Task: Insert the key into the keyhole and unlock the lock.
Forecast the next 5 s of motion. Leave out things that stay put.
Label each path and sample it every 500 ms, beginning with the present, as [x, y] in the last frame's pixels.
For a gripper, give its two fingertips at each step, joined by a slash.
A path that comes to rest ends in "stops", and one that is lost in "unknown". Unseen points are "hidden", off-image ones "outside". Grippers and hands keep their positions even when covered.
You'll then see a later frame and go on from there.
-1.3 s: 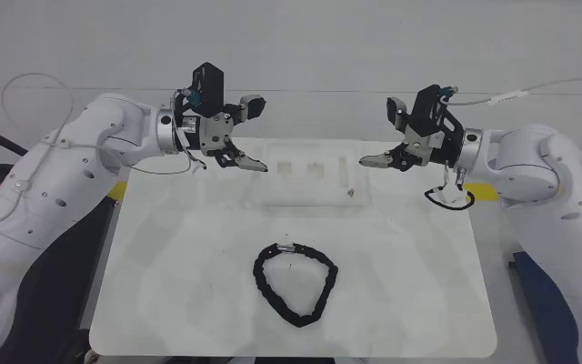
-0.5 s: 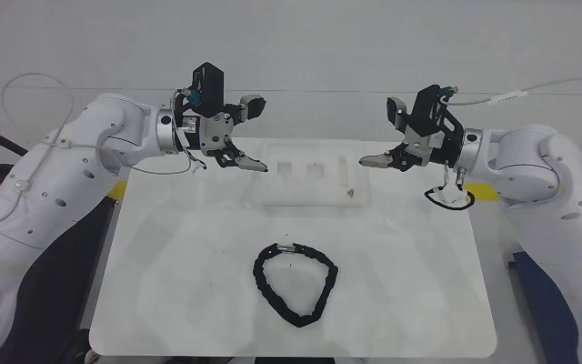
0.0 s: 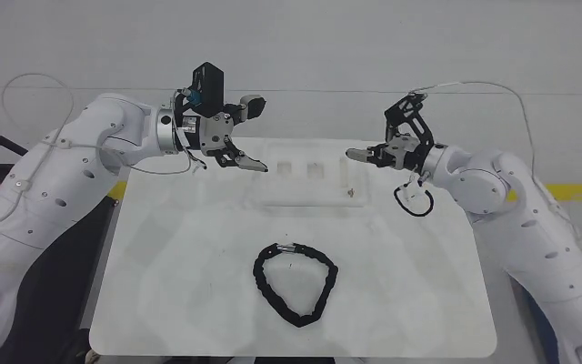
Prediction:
robot's right gripper: [346, 155]/[382, 127] [328, 181]/[368, 166] [325, 198]/[365, 184] [322, 201]/[361, 189] [322, 201]/[362, 189] [320, 203]/[361, 189] [334, 195]/[353, 191] [340, 194]/[356, 192] [349, 191]/[349, 191] [346, 187]/[346, 187] [342, 186]/[342, 186]

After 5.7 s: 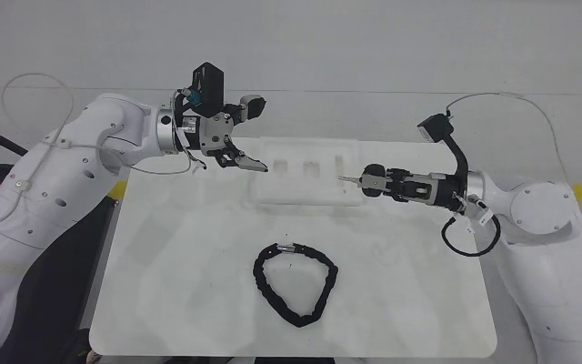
robot's left gripper: [264, 101]/[266, 171] [264, 101]/[266, 171] [264, 101]/[266, 171] [275, 135]/[283, 199] [293, 196]/[293, 256] [289, 211]/[287, 266] [284, 222]/[278, 276] [285, 221]/[280, 276] [285, 221]/[284, 273] [287, 233]/[287, 264] [290, 246]/[291, 247]

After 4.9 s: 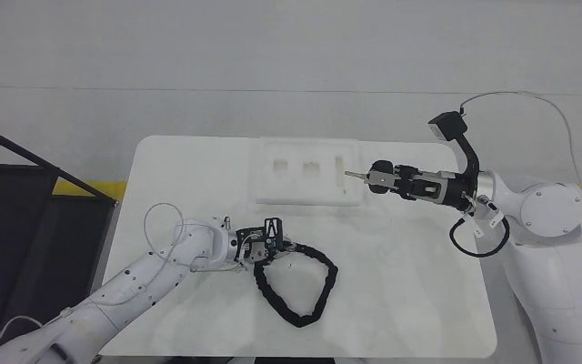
small metal key: [360, 177] [360, 177] [358, 186] [356, 195] [355, 204] [355, 208] [354, 212] [349, 222] [344, 227] stops
black chain lock: [296, 281] [295, 273] [292, 253] [289, 233] [295, 227] [305, 234] [309, 231] [320, 230] stops
robot's left gripper: [288, 247]/[289, 248] [292, 235]/[292, 237] [294, 227]/[293, 229] [294, 213]/[294, 216] [308, 216]/[308, 219] [316, 219]/[315, 222] [318, 219]/[318, 222] [329, 217]/[329, 219] stops
robot's right gripper: [367, 176]/[367, 176] [367, 176]/[367, 176] [366, 176]/[366, 176] [362, 189]/[362, 189] [360, 205]/[361, 205] [359, 208]/[359, 207] [360, 214]/[361, 213] [351, 225]/[351, 225] stops

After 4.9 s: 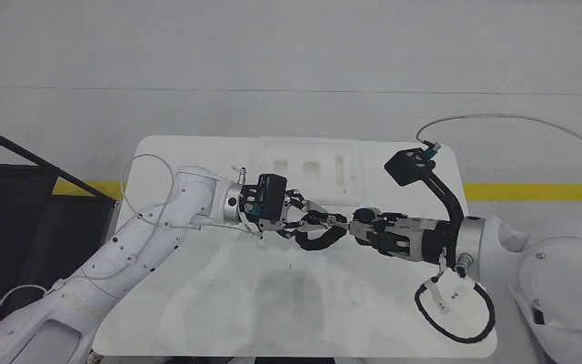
small metal key: [346, 226] [344, 227] [344, 226] [343, 225] [342, 225] [342, 223] [343, 221] [337, 215] stops
black chain lock: [321, 229] [321, 231] [322, 232] [322, 232] [322, 231] [320, 232] [317, 234] [307, 230] stops
robot's right gripper: [348, 226]/[349, 226] [347, 227]/[348, 227] [347, 226]/[347, 226] [348, 224]/[349, 224] [345, 224]/[346, 223] [335, 220]/[349, 215] [332, 235]/[372, 195] [355, 272]/[378, 205] [353, 282]/[374, 205] [345, 290]/[359, 204] [338, 297]/[347, 210]

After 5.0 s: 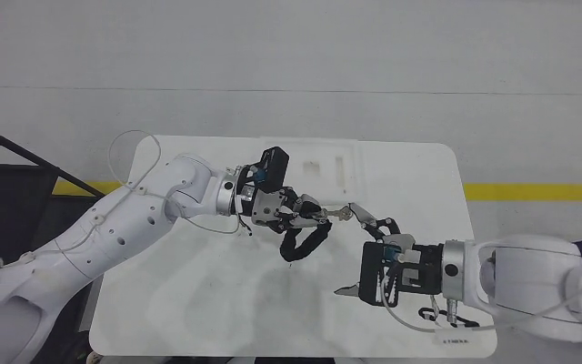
small metal key: [338, 214] [336, 217] [334, 224] [332, 231] [333, 238] [332, 235] [328, 228] [324, 229] [320, 241] [315, 254] [313, 261]
black chain lock: [306, 231] [306, 231] [300, 234] [296, 237] [297, 242] [298, 241] [297, 241] [295, 242] [293, 246] [290, 250] [288, 252]
robot's left gripper: [321, 216]/[321, 218] [323, 218]/[323, 220] [324, 220]/[323, 222] [314, 229]/[313, 231] [316, 236]/[316, 238] [318, 232]/[318, 234] [316, 227]/[316, 229] [297, 225]/[296, 227] [300, 245]/[298, 252] [308, 174]/[297, 234] [276, 113]/[270, 185]
robot's right gripper: [338, 297]/[347, 210] [332, 302]/[340, 215] [347, 279]/[354, 192] [340, 259]/[342, 209] [332, 252]/[332, 224] [327, 233]/[327, 232] [328, 220]/[328, 219] [343, 240]/[359, 181] [371, 245]/[395, 168] [367, 249]/[382, 171] [366, 194]/[379, 126]

